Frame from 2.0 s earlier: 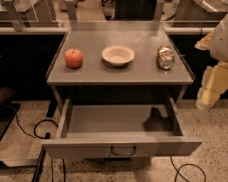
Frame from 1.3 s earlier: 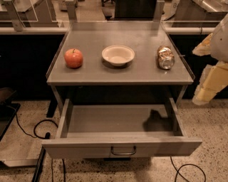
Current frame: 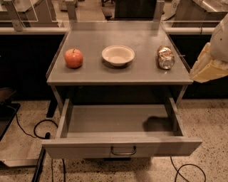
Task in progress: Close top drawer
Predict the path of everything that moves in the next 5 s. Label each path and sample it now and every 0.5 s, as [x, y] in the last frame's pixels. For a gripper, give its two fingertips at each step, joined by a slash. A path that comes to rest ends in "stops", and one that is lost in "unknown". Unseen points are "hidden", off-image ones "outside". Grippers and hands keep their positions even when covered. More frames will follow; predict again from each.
grey top drawer: [121, 129] [121, 129] [121, 129] [121, 129] [121, 129] [121, 129] [121, 129] [121, 129] [121, 129] [121, 125] [121, 122]
robot gripper: [190, 72]/[191, 78] [188, 89]/[189, 95] [182, 105]/[184, 110] [176, 120]/[178, 125] [170, 134]/[171, 139] [165, 142]/[167, 146] [161, 149]/[163, 153] [158, 148]/[160, 153] [158, 150]/[159, 154] [157, 142]/[159, 146] [157, 137]/[158, 141]

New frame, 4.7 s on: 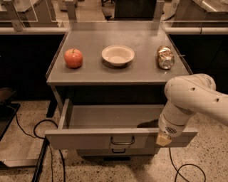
grey top drawer: [121, 123] [121, 121] [120, 118] [120, 117] [120, 117] [120, 114] [120, 112] stops
robot gripper: [157, 139]/[159, 143] [157, 136]/[158, 139] [157, 132]/[158, 136] [156, 130]/[158, 134] [157, 126]/[157, 137] [157, 119]/[155, 146] [157, 115]/[155, 149] [157, 119]/[156, 144] [156, 122]/[156, 134] [154, 121]/[156, 125] [154, 117]/[156, 120]

